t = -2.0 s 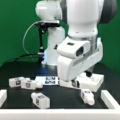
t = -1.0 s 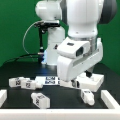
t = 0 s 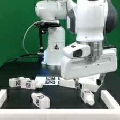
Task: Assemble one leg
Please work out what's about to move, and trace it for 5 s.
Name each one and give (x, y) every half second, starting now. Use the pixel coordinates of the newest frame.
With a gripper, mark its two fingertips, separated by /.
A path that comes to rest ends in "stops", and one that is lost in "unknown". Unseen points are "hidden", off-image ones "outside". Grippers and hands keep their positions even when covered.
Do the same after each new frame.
white table leg with tags: (88, 97) (88, 97) (88, 97) (84, 93) (76, 84) (63, 76) (56, 74) (52, 77) (48, 82) stops
gripper: (81, 89)/(97, 85) (80, 89)/(97, 86) (76, 97)/(93, 94) (81, 96)/(89, 95) (69, 80)/(76, 79) (68, 79)/(75, 79) (52, 73)/(58, 72) (45, 78)/(52, 77) (44, 81)/(52, 81) (45, 72)/(59, 71) (55, 74)/(70, 74)

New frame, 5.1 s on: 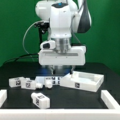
white square tabletop: (82, 81) (82, 81) (82, 81) (84, 80) (84, 76) (78, 73) (76, 78) (78, 87) (78, 88) (83, 97) (84, 100)
gripper: (55, 74)/(70, 74) (60, 78)/(74, 79) (63, 79)/(75, 80) (67, 79)/(68, 80) (63, 75)/(65, 75) (57, 74)/(59, 74) (53, 77)/(54, 77) (53, 87)/(54, 87) (53, 89)/(55, 89) (57, 100)/(59, 100) (58, 103)/(60, 103)

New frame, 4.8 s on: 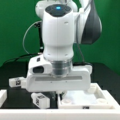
white square tabletop: (83, 99) (85, 103) stops
white table leg with tags: (41, 100) (41, 100) (41, 100) (41, 100) (41, 100) (41, 100) (41, 100) (41, 100) (41, 100) (41, 100) (41, 95)
gripper: (57, 100)/(59, 100) (59, 104)/(60, 104) (57, 100)/(64, 100) (48, 89)/(68, 88) (40, 89)/(61, 88) (36, 90)/(57, 88) (33, 88)/(53, 86) (30, 93)/(50, 91) (31, 92)/(51, 91) (29, 95)/(48, 94) (29, 100)/(48, 99)

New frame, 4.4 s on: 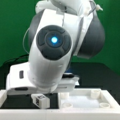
white table leg with tags: (41, 100) (41, 96) (41, 91) (45, 86) (63, 82) (82, 77) (99, 73) (98, 79) (102, 83) (106, 86) (107, 90)
gripper: (30, 94)/(49, 93) (29, 100)/(48, 99) (34, 99)/(43, 99) (39, 78)/(47, 78) (44, 78)/(53, 79) (81, 71)/(91, 72) (93, 74)/(102, 74) (96, 81)/(106, 80) (98, 83)/(107, 83) (101, 86)/(110, 86) (102, 91)/(111, 91)

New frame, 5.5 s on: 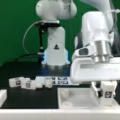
gripper: (101, 96)/(110, 95) (101, 97)/(110, 97) (94, 88)/(114, 87) (90, 91)/(113, 89) (94, 90)/(116, 88) (100, 90)/(111, 90) (101, 89)/(110, 91) (102, 89)/(107, 92) (98, 88)/(117, 91) (98, 90)/outside (103, 90)/(116, 90)

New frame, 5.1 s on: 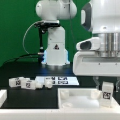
gripper: (103, 90)/(114, 90) (104, 90)/(112, 92) (103, 90)/(112, 93) (97, 90)/(119, 91) (96, 92)/(115, 91) (101, 92)/(111, 92) (102, 91)/(109, 93) (99, 90)/(111, 94) (96, 90)/(119, 92) (99, 91)/(119, 90) (97, 92)/(115, 91)

